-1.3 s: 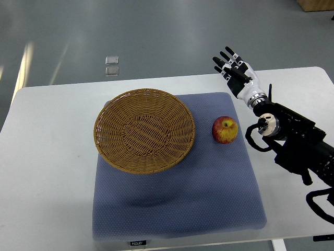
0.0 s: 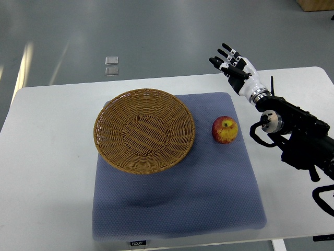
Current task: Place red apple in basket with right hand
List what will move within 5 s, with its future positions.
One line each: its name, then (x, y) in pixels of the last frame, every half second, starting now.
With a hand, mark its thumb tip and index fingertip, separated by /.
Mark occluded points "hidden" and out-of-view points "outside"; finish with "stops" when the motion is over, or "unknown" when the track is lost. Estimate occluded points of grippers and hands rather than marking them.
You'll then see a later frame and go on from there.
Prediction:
red apple: (225, 130) (225, 130) (225, 130) (225, 130) (225, 130) (225, 130) (223, 127) (201, 119) (166, 109) (158, 126) (155, 134)
white and black robot right hand: (210, 60)/(218, 50) (202, 97)/(194, 64) (224, 117)/(198, 87) (237, 136)/(204, 116) (235, 141)/(203, 122) (233, 142)/(205, 127) (228, 138)/(206, 127) (206, 130)/(185, 119) (172, 119)/(150, 108) (164, 137)/(142, 126) (162, 144)/(139, 131)

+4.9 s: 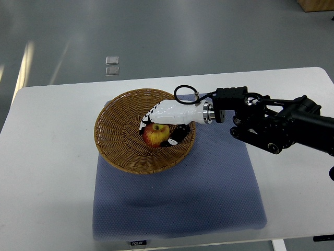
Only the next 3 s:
white and black robot right hand: (161, 145)/(140, 133) (166, 141)/(134, 124) (176, 112)/(158, 86) (185, 82)/(182, 49) (196, 60)/(203, 27) (207, 49)/(219, 28) (208, 60)/(219, 44)

